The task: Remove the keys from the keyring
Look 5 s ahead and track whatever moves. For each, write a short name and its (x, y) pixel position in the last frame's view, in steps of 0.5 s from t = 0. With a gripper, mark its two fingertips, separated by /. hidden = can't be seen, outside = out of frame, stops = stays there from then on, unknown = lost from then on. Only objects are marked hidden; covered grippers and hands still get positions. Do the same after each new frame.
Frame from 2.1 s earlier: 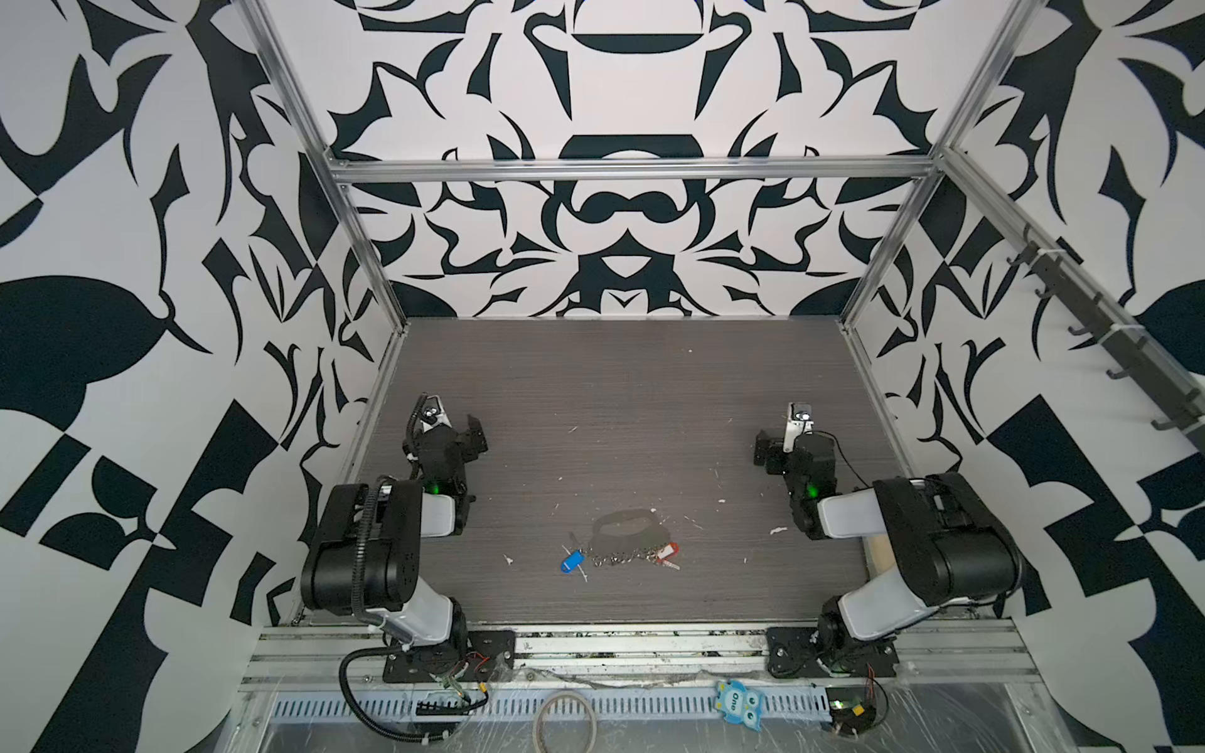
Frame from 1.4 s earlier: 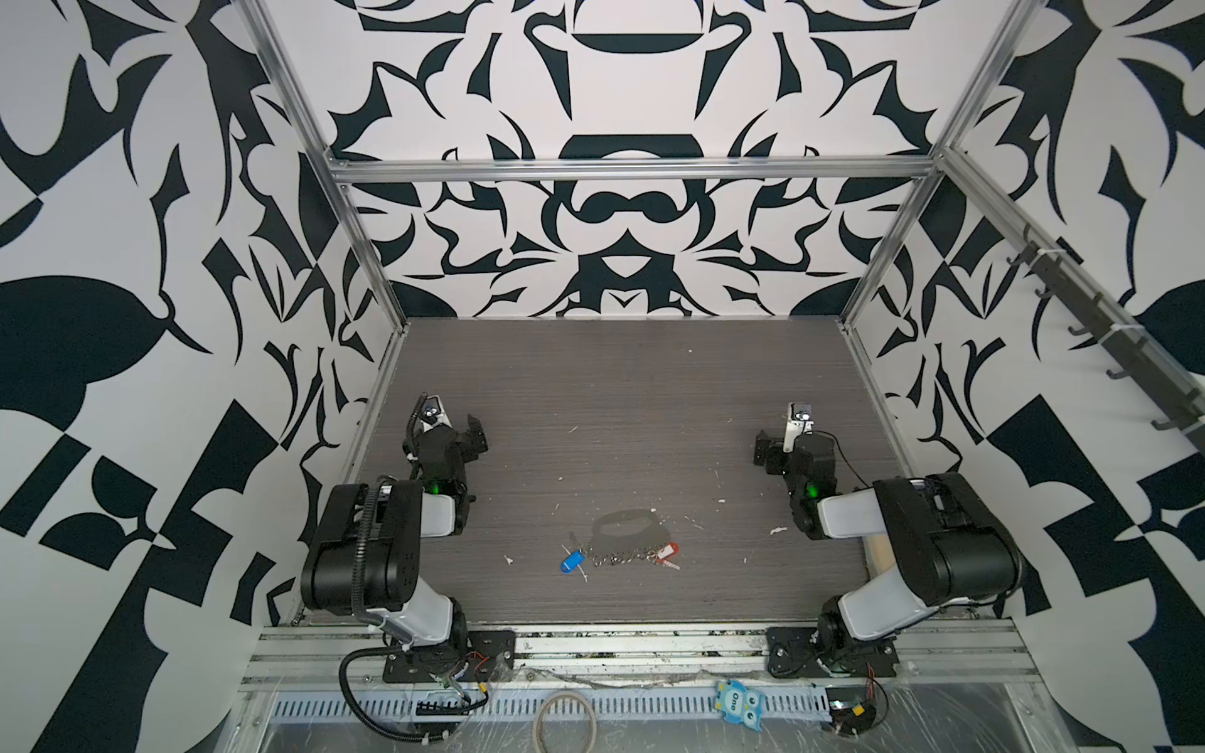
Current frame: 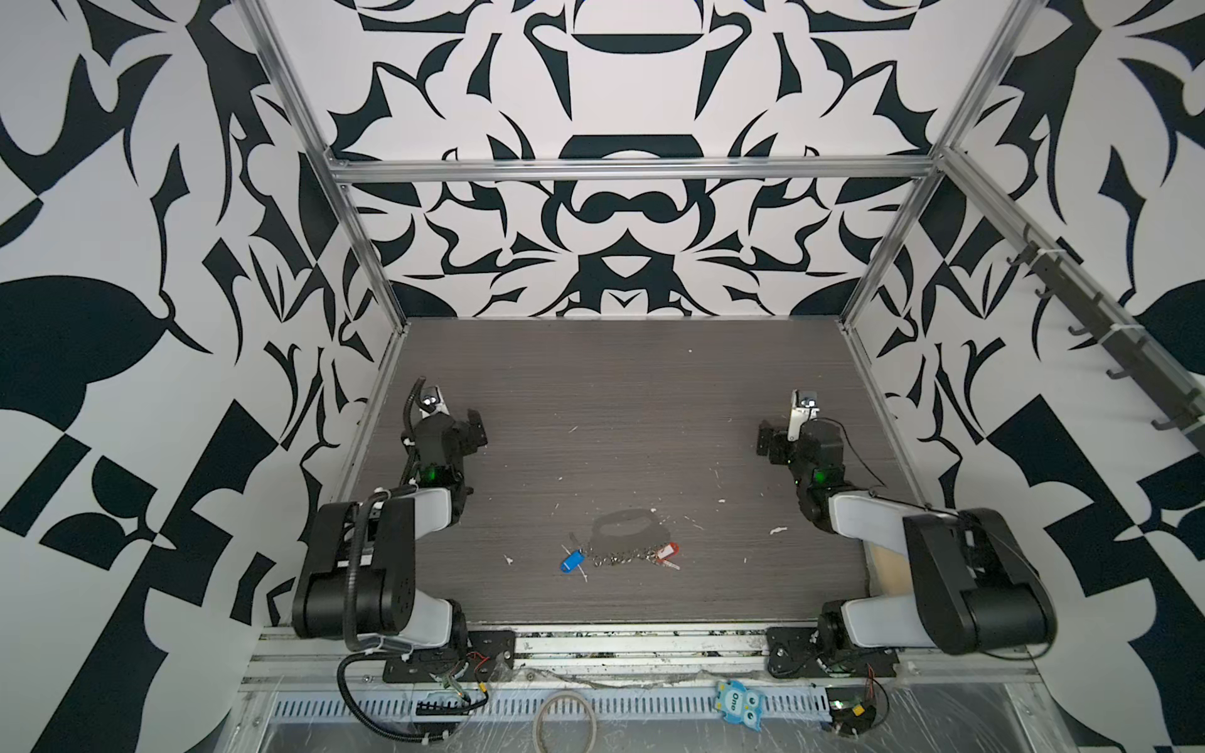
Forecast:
left gripper: (474, 412)/(471, 410) (427, 371)/(422, 369) (455, 387)/(448, 386) (546, 430)/(537, 428) (639, 540)/(627, 527) (686, 567)/(675, 548) (668, 559)/(663, 540) (656, 552)/(650, 535) (651, 544)/(648, 534) (650, 538)/(648, 533) (636, 533)/(635, 527)
right gripper: (761, 425)/(764, 422) (781, 418)/(795, 397) (745, 445)/(751, 430) (706, 472)/(705, 462) (697, 491)/(696, 482) (701, 489)/(699, 480) (702, 488)/(702, 478) (701, 489)/(701, 480) (699, 488)/(699, 479) (697, 486)/(697, 476) (682, 488)/(682, 480)

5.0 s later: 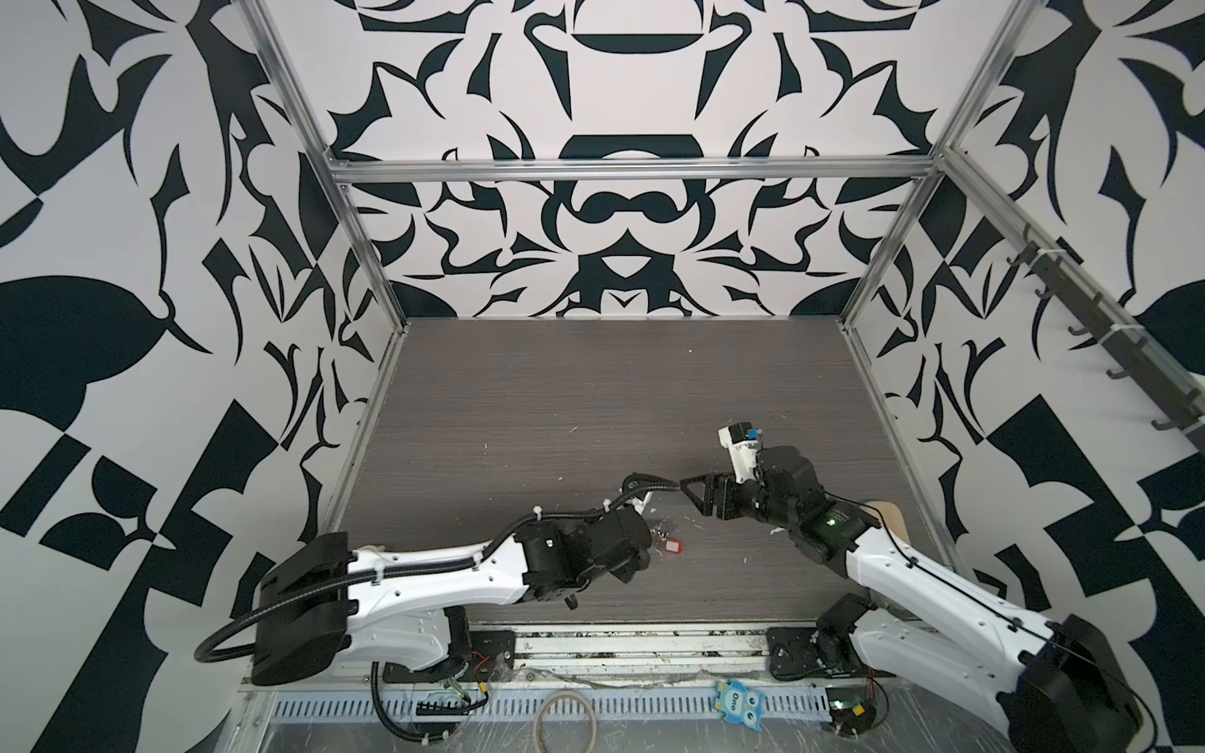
metal keyring plate with small rings: (638, 531) (617, 514) (614, 505) hidden hidden hidden (625, 452) (628, 458) (625, 461) (617, 456) (606, 449)
red-capped key: (672, 546) (648, 505) (638, 500) (612, 473) hidden hidden hidden hidden hidden hidden hidden
left gripper: (636, 533)/(635, 527) (613, 517)/(611, 512) (611, 506)/(609, 500) (616, 494)/(612, 490) (624, 487)/(620, 483) (628, 481)/(624, 477) (627, 477)/(624, 473) (622, 480)/(620, 474) (616, 476)/(614, 470) (606, 466)/(604, 461) (595, 460)/(593, 456)
right gripper: (682, 488)/(682, 480) (668, 477)/(670, 470) (653, 468)/(655, 460) (628, 472)/(631, 463) (622, 468)/(626, 459) (625, 458)/(628, 450) (628, 447)/(629, 440) (626, 443)/(626, 439) (622, 445)/(622, 440) (620, 441)/(620, 434) (632, 457)/(635, 445)

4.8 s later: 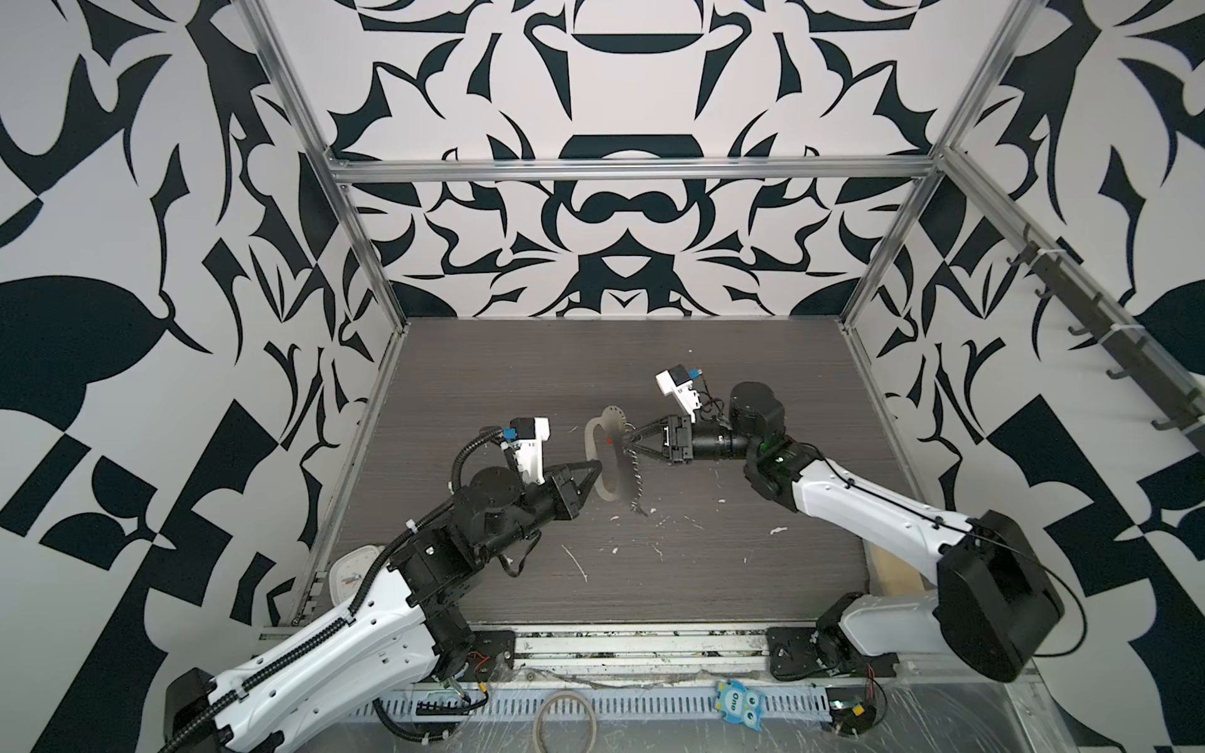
metal keyring plate with small rings: (612, 454) (598, 441) (591, 435) (592, 434) (593, 433) (594, 434) (612, 489) (606, 484) (640, 516) (636, 506) (636, 502)
blue-capped key: (640, 510) (623, 502) (625, 489) (626, 489) (617, 496) (620, 496) (627, 495) (626, 488) (639, 498) stops
red-capped key: hidden hidden hidden hidden hidden hidden (616, 533) (578, 457) (665, 537) hidden hidden
left gripper: (601, 465)/(599, 461) (587, 453)/(584, 449) (580, 446)/(576, 442) (581, 445)/(577, 441) (582, 444)/(578, 441) (578, 444)/(574, 439) (572, 457)/(568, 451) (580, 469)/(576, 463) (607, 466)/(584, 454) (631, 480)/(616, 469) (635, 481)/(629, 474)
right gripper: (629, 446)/(629, 435) (636, 474)/(644, 459) (629, 499)/(640, 481) (623, 493)/(631, 478) (618, 486)/(624, 476) (619, 484)/(622, 478) (627, 482)/(628, 477) (632, 474)/(634, 470) (636, 482)/(636, 476) stops

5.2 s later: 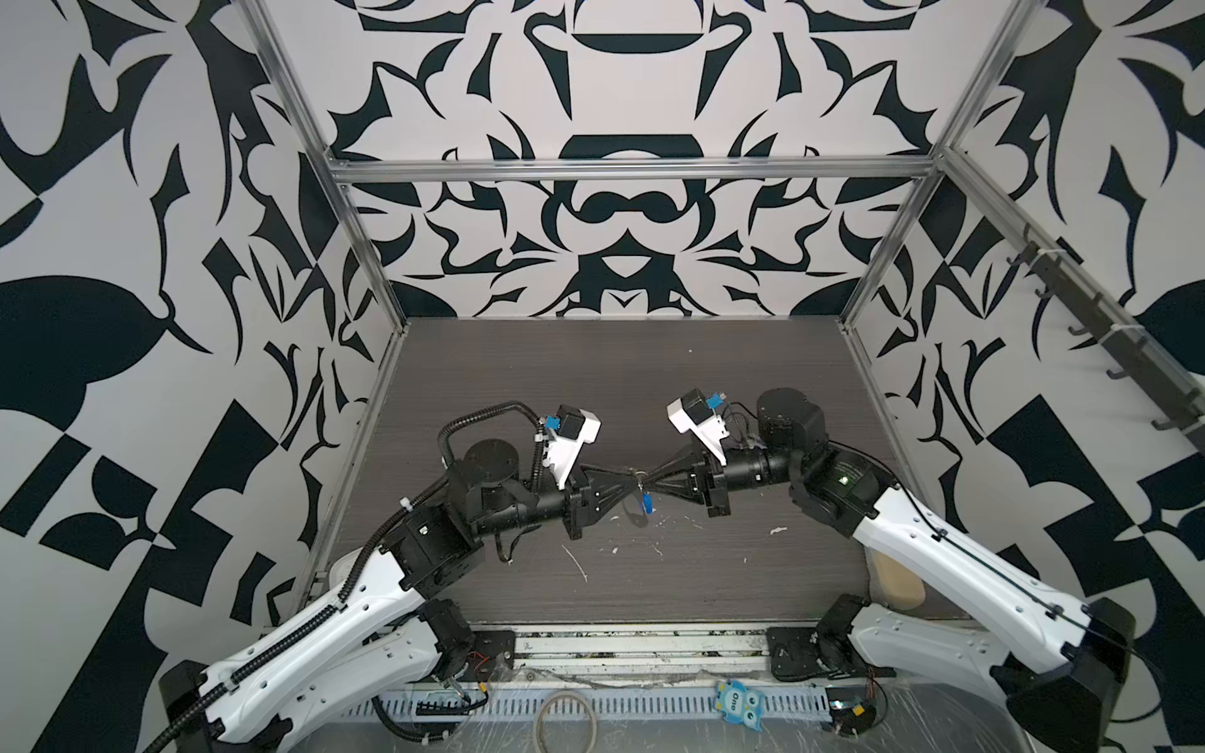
metal keyring plate with small rings: (636, 501) (625, 512) (626, 503) (627, 495) (625, 493) (625, 500) (628, 506) (629, 521) (627, 524) (627, 531) (625, 540)
red-capped key: hidden (619, 529) (606, 491) (595, 461) hidden (621, 523) hidden (621, 541) (624, 535) (622, 533) (610, 535)
left gripper: (636, 482)/(635, 476) (636, 480)/(635, 476) (634, 476)/(632, 472) (632, 472)/(630, 468) (631, 471)/(629, 467) (630, 471)/(628, 468) (628, 477)/(626, 473) (626, 487)/(624, 483) (626, 495)/(624, 491) (627, 502)/(625, 499) (627, 508)/(625, 505)

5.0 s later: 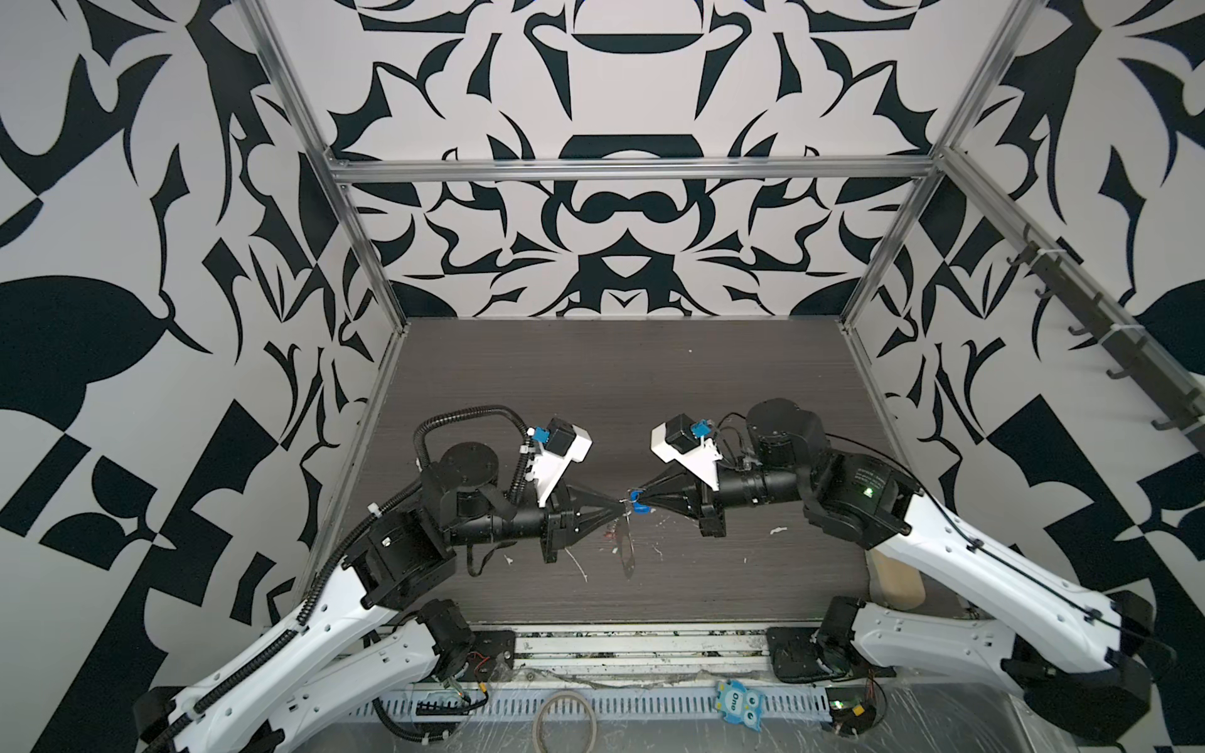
metal keyring plate with small rings: (625, 540) (631, 550) (623, 542) (616, 536) (619, 540) (618, 540) (617, 540) (611, 534) (598, 544) (619, 548) (625, 563)
blue-capped key: (640, 503) (635, 506) (632, 512) (629, 512) (624, 509) (617, 521) (618, 524) (613, 520) (616, 527) (632, 538) (636, 544)
red-capped key: (610, 535) (619, 563) (617, 545) (604, 530) (595, 547) (607, 543) (609, 544) (598, 540) (596, 547) (620, 556) (628, 592)
left gripper: (627, 508)/(625, 505) (627, 512)/(625, 508) (620, 509)/(618, 505) (614, 501)/(612, 498) (614, 498)/(612, 494) (612, 503)/(610, 499) (609, 505)/(607, 502) (607, 503)/(605, 499) (606, 506)/(603, 498) (610, 518)/(599, 495) (623, 520)/(615, 505)
right gripper: (636, 499)/(636, 495) (633, 503)/(633, 497) (630, 507)/(630, 501) (626, 512)/(627, 504) (629, 521)/(633, 499) (634, 519)/(639, 488) (614, 511)/(619, 486) (609, 513)/(612, 502) (611, 512)/(611, 507) (624, 523)/(624, 518) (629, 529)/(629, 525)

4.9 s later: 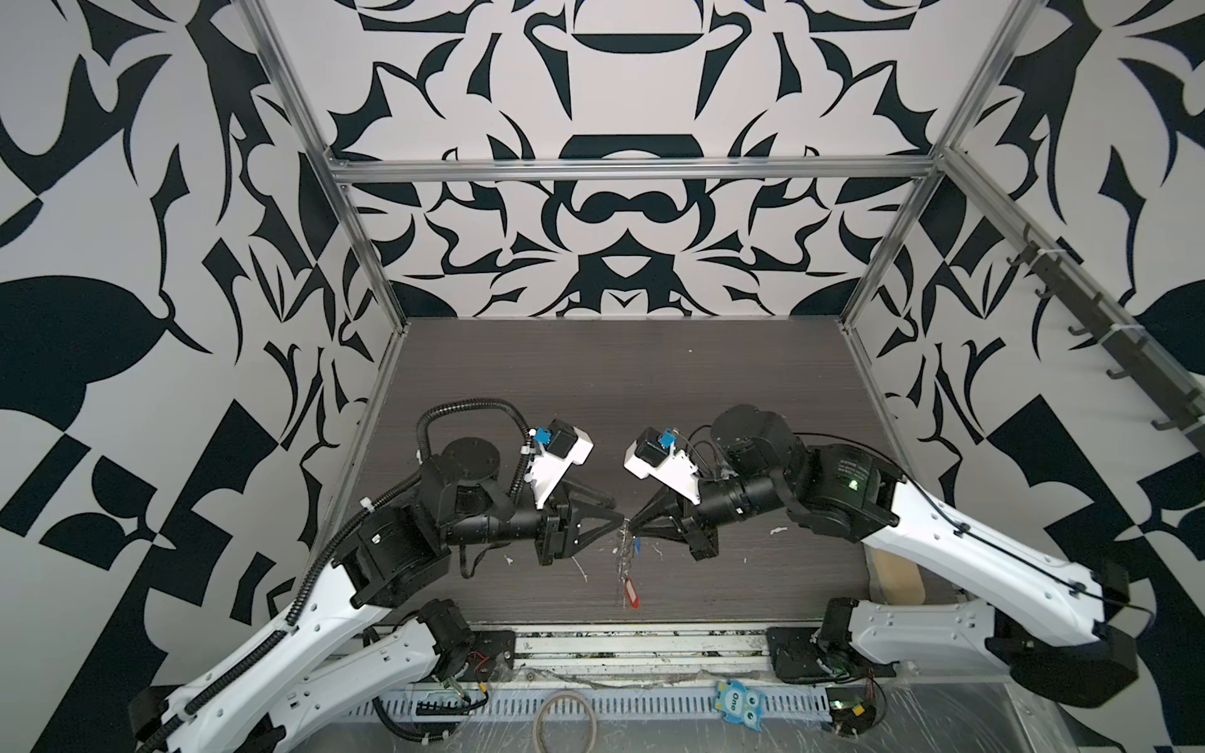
metal keyring plate with small rings: (625, 563) (624, 563) (627, 557) (618, 560) (616, 544) (623, 530) (612, 532) (601, 535) (594, 544) (611, 541) (613, 548)
blue-capped key: (636, 544) (635, 544) (635, 544) (630, 538) (618, 526) (620, 511) (620, 509) (621, 506) (617, 512) (611, 518) (610, 523)
red-capped key: (631, 595) (618, 578) (625, 559) (614, 579) (613, 546) (608, 523) (600, 534) (591, 544) (594, 553) (610, 552) (615, 562)
left gripper: (623, 520)/(614, 503) (624, 523)/(620, 514) (625, 525)/(623, 521) (621, 518)/(619, 515) (614, 511)/(612, 507) (614, 499)/(612, 495) (612, 498)/(610, 494) (611, 497)/(609, 494) (610, 500)/(608, 496) stops
right gripper: (629, 529)/(629, 525) (628, 529)/(628, 525) (627, 529)/(627, 525) (629, 528)/(629, 515) (636, 527)/(641, 499) (624, 513)/(633, 486) (618, 516)/(626, 494) (612, 518)/(619, 503) (607, 524)/(611, 511) (632, 530)/(639, 505) (614, 531)/(619, 504)

